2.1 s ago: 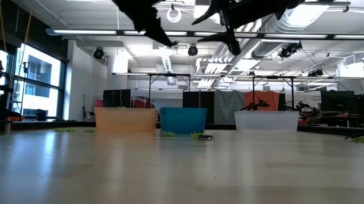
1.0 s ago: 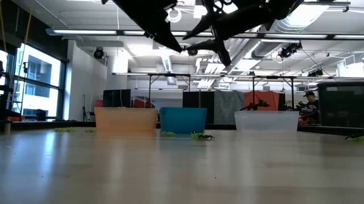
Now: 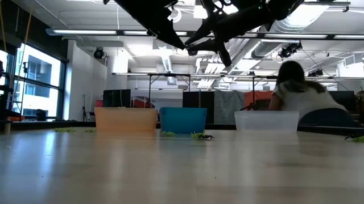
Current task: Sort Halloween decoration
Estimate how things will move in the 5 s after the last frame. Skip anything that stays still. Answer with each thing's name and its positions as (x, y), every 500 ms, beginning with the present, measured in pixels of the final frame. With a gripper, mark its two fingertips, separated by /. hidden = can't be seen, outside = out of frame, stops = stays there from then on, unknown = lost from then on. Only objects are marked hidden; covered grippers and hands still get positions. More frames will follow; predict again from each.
black toy spider: (185, 47) (185, 47) (185, 47) (210, 61) (235, 75) (251, 92) (253, 114) hidden hidden hidden hidden
robot's left gripper: (184, 47)/(184, 47) (183, 47)/(183, 47) (183, 47)/(183, 47) (155, 45)/(157, 45) (120, 59)/(126, 55) (123, 49)/(129, 43) stops
robot's right gripper: (185, 45)/(187, 50) (185, 45)/(188, 51) (186, 48)/(187, 48) (209, 48)/(209, 48) (245, 52)/(245, 52) (256, 104)/(256, 104) (249, 130)/(249, 130) (245, 124)/(250, 125) (234, 86)/(243, 92) (221, 21)/(222, 37) (212, 26)/(213, 40)

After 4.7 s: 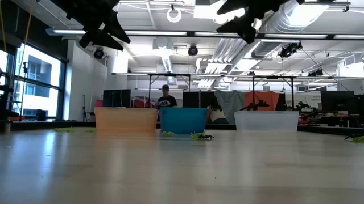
black toy spider: (206, 137) (206, 137) (206, 137) (206, 137) (227, 120) (249, 88) (257, 84) (265, 80) (273, 104) (277, 124) hidden
robot's right gripper: (217, 16)/(217, 32) (213, 51)/(207, 58) (209, 131)/(202, 129) (212, 142)/(207, 139) (220, 132)/(220, 132) (254, 91)/(254, 91) (259, 66)/(259, 66) (268, 63)/(268, 63) (273, 108)/(273, 108) (277, 130)/(277, 130) (276, 129)/(280, 129)

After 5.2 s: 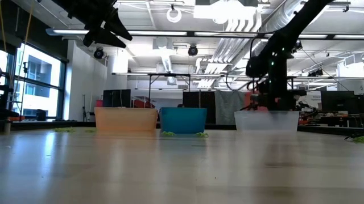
black toy spider: (354, 137) (354, 137) (354, 137) (353, 137) (350, 137) (337, 131) (311, 120) hidden hidden hidden hidden
green toy spider: (359, 139) (359, 139) (359, 139) (359, 139) (357, 139) (344, 139) (328, 139) (325, 139) stops
robot's left gripper: (126, 47)/(131, 40) (126, 47)/(131, 40) (125, 47)/(131, 41) (126, 46)/(132, 39) (126, 45)/(132, 39) (126, 45)/(132, 39) (126, 45)/(132, 39) (126, 45)/(132, 39) (140, 23)/(143, 14) outside (145, 1)/outside
robot's right gripper: (274, 120)/(282, 119) (249, 73)/(257, 80) (327, 96)/(340, 100) (346, 129)/(362, 130) (344, 141)/(358, 140) (340, 138)/(343, 137) (311, 122)/(311, 122) (254, 74)/(254, 74) (214, 5)/(214, 5) outside (214, 22)/(214, 22)

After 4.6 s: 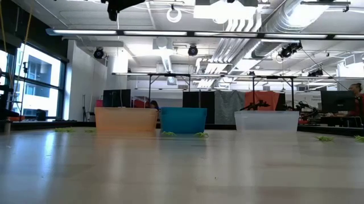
robot's left gripper: outside (145, 2)/outside (144, 8)/outside (144, 8)/outside (144, 9)/outside (144, 10)/outside (144, 10)/outside (143, 12)/(145, 1) (144, 10)/(145, 0) (143, 12)/(144, 2) (143, 13)/(145, 3)
robot's right gripper: outside (224, 44)/(224, 44) (251, 105)/(251, 105) (255, 125)/(255, 125) (254, 128)/(254, 128) (248, 114)/(256, 114) (221, 39)/(226, 46) outside/(211, 7) outside/(212, 10) (280, 65)/(287, 69) (285, 87)/(288, 89)

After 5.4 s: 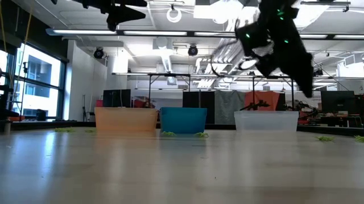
robot's left gripper: (146, 16)/(147, 6) (147, 14)/(147, 4) (147, 14)/(147, 3) (147, 14)/(147, 3) (147, 14)/(147, 4) (146, 15)/(146, 5) (146, 18)/(145, 10) (146, 18)/(145, 10) (145, 18)/(145, 10) (145, 20)/(144, 12) (144, 22)/(144, 13)
robot's right gripper: (310, 96)/(312, 97) (348, 108)/(351, 108) (344, 118)/(355, 115) (353, 133)/outside (359, 130)/(363, 128) (348, 129)/(358, 126) (353, 124)/outside outside outside (363, 131)/outside outside

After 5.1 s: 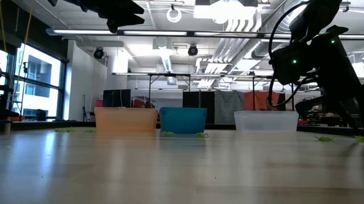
black toy spider: hidden hidden hidden hidden hidden (247, 57) (243, 68) (251, 116) (251, 125) (251, 126) hidden
robot's left gripper: (144, 22)/(144, 13) (144, 22)/(144, 13) (144, 22)/(144, 13) (144, 22)/(144, 13) (144, 22)/(144, 13) (146, 16)/(145, 7) (146, 14)/(146, 4) (146, 17)/(147, 7) stops
robot's right gripper: (363, 132)/outside (361, 132)/outside outside outside (332, 104)/(333, 104) (248, 57)/(248, 57) (242, 67)/(242, 67) (250, 116)/(250, 116) (251, 125)/(251, 125) (252, 127)/(253, 127) (241, 112)/(252, 113)

